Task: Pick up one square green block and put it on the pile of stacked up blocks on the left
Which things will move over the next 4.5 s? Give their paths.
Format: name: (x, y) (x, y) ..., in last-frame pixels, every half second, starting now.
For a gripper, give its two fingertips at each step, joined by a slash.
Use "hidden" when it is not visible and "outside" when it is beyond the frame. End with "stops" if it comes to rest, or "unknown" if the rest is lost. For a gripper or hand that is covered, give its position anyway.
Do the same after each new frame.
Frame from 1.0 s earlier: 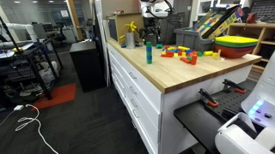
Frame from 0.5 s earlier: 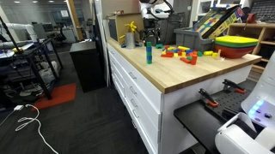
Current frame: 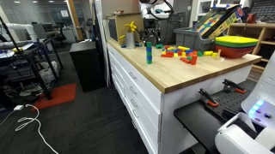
gripper: (157, 45)/(146, 47) (157, 45)/(147, 46) (157, 45)/(147, 46) (157, 45)/(147, 46) (153, 42)/(142, 43) (151, 36)/(139, 35) (155, 32)/(144, 31) (161, 35)/(149, 34) (168, 37)/(156, 36) (178, 36)/(166, 36)

